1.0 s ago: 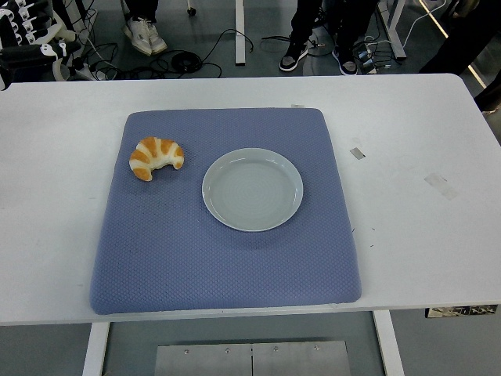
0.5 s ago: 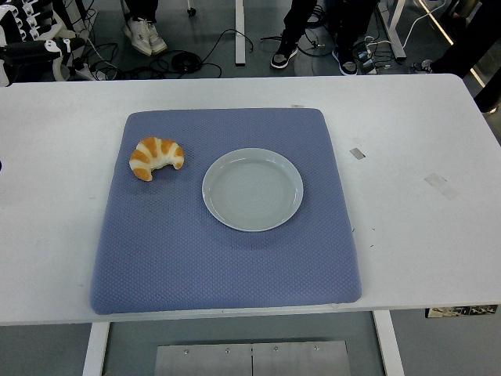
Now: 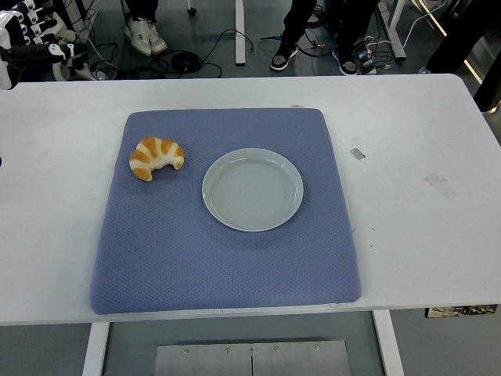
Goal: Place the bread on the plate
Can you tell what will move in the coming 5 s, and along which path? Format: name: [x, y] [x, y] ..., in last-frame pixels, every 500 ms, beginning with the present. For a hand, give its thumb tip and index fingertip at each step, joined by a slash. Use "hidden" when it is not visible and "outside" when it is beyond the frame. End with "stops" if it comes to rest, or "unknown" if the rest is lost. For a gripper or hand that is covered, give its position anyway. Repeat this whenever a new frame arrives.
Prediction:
croissant bread: [157, 158] [157, 158] [157, 158] [157, 158] [157, 158] [157, 158] [157, 158] [157, 158] [159, 158] [160, 143] [176, 118]
white and black robot hand: [87, 48]/[56, 9] [124, 75]/[98, 18] [139, 110]/[126, 50] [156, 137]/[152, 75] [168, 160]/[173, 99] [163, 166]/[167, 108] [160, 169]/[166, 118] [161, 170]/[166, 130] [159, 168]/[166, 140] [160, 153]/[166, 125] [176, 128]/[181, 101]

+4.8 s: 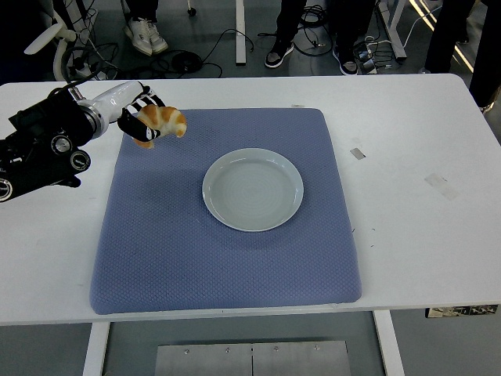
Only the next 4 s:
croissant bread: [160, 125] [198, 111] [249, 143] [249, 163] [249, 179] stops
white and black robot hand: [160, 134]/[164, 107] [197, 121]/[204, 94] [248, 153]/[259, 127] [248, 173]/[260, 147] [248, 191]/[261, 159] [249, 189]/[264, 128] [238, 111]/[234, 44] [148, 45]/[123, 2] [77, 32]/[41, 8]

